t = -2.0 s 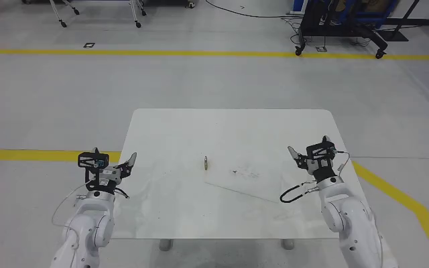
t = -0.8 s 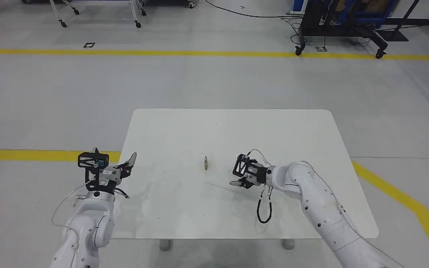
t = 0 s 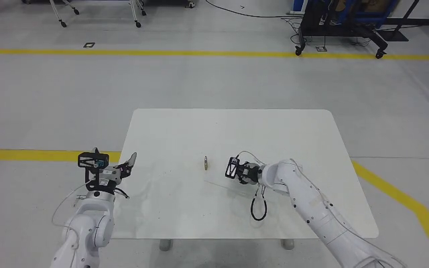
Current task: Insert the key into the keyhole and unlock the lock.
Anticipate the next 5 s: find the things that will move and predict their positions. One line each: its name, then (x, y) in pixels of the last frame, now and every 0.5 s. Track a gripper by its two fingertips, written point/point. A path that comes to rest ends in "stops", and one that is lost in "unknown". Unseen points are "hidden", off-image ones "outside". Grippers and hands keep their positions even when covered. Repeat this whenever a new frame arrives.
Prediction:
small silver key: hidden hidden (241, 153) (236, 152) (231, 150) (227, 149) (215, 155) (208, 156) (200, 163) (202, 160) (202, 159)
robot's left gripper: (97, 150)/(140, 155) (97, 150)/(140, 155) (97, 150)/(140, 155) (97, 150)/(140, 155) (131, 145)/(160, 149) (142, 145)/(170, 152) (169, 155)/(159, 153) (189, 159)/(185, 160) (198, 160)/(198, 161) (202, 162)/(202, 163) (201, 162)/(201, 162)
robot's right gripper: (233, 172)/(233, 171) (236, 165)/(236, 164) (240, 152)/(240, 152) (240, 153)/(240, 153) (232, 147)/(232, 147) (227, 148)/(228, 147) (216, 149)/(216, 149) (208, 153)/(208, 153) (200, 160)/(200, 160) stops

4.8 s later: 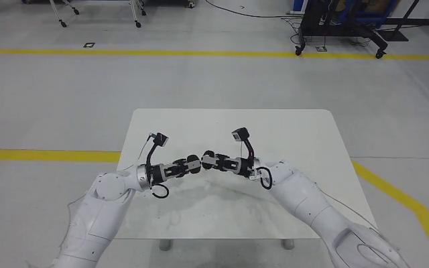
small silver key: (202, 159) (201, 159) (202, 161) (204, 165) (205, 167) (208, 165) (235, 152) (241, 149) stops
robot's left gripper: (201, 162)/(201, 163) (200, 161)/(200, 161) (199, 162)/(199, 162) (202, 167)/(202, 167) (203, 169)/(203, 169) (202, 165)/(204, 167) (182, 159)/(200, 170) (187, 161)/(213, 176) (195, 157)/(213, 165) (204, 158)/(208, 160) (204, 159)/(204, 159)
robot's right gripper: (201, 158)/(201, 158) (201, 158)/(200, 158) (208, 157)/(205, 156) (208, 162)/(206, 162) (207, 165)/(207, 165) (209, 165)/(209, 165) (243, 149)/(242, 149) stops

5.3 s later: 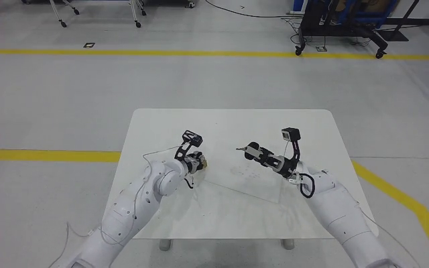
small silver key: (241, 149) (241, 149) (238, 148) (223, 145) (220, 140) (220, 137) (222, 133) (225, 130) (221, 135) (218, 138) (217, 138)
brass padlock: (204, 163) (196, 148) (188, 146) (189, 146) (193, 143) (197, 140) (203, 135) (208, 129) stops
robot's left gripper: (203, 158)/(203, 158) (194, 139)/(194, 139) (190, 138)/(190, 138) (192, 141)/(192, 141) (202, 143)/(202, 142) (200, 129)/(200, 129) (210, 122)/(210, 122) (210, 123)/(210, 122) (207, 120)/(207, 120) (210, 123)/(210, 123) (211, 124)/(210, 124)
robot's right gripper: (245, 148)/(245, 148) (245, 148)/(245, 148) (245, 148)/(245, 148) (225, 143)/(225, 143) (223, 139)/(223, 139) (224, 131)/(224, 131) (229, 131)/(229, 131) (229, 131)/(229, 131) (228, 137)/(228, 137) (225, 135)/(225, 136) (223, 136)/(223, 136)

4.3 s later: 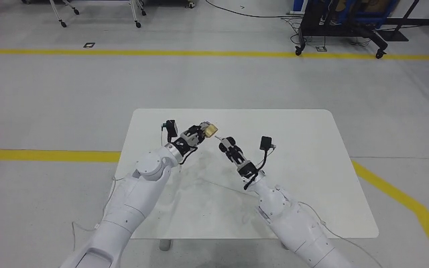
robot's right gripper: (223, 138)/(223, 138) (224, 136)/(224, 136) (222, 136)/(222, 136) (219, 136)/(219, 137) (221, 133)/(221, 133) (221, 133)/(221, 133) (221, 132)/(221, 132) (216, 135)/(216, 135) (214, 137)/(214, 137) (214, 133)/(214, 134) (214, 131)/(220, 142)

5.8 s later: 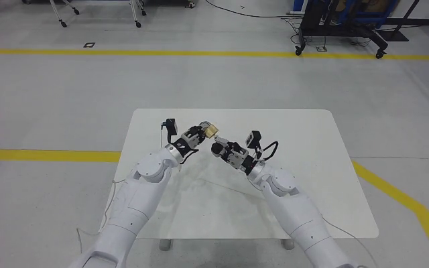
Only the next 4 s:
small silver key: (214, 135) (215, 135) (215, 135) (215, 137) (213, 140) (211, 142) (237, 166) (231, 169) (231, 169)
brass padlock: (210, 129) (210, 130) (210, 130) (210, 131) (209, 132) (208, 133) (231, 158) (227, 161) (225, 161)
robot's left gripper: (210, 123)/(210, 123) (211, 123)/(211, 123) (211, 123)/(211, 123) (211, 124)/(211, 124) (212, 124)/(212, 124) (210, 123)/(210, 122) (231, 151)/(231, 151) (223, 158)/(239, 150) (204, 144)/(224, 129)
robot's right gripper: (217, 136)/(213, 145) (216, 136)/(214, 140) (216, 136)/(216, 136) (216, 136)/(216, 136) (216, 139)/(216, 139) (229, 126)/(219, 145) (279, 115)/(257, 136) (279, 115)/(257, 136) (323, 114)/(294, 120)

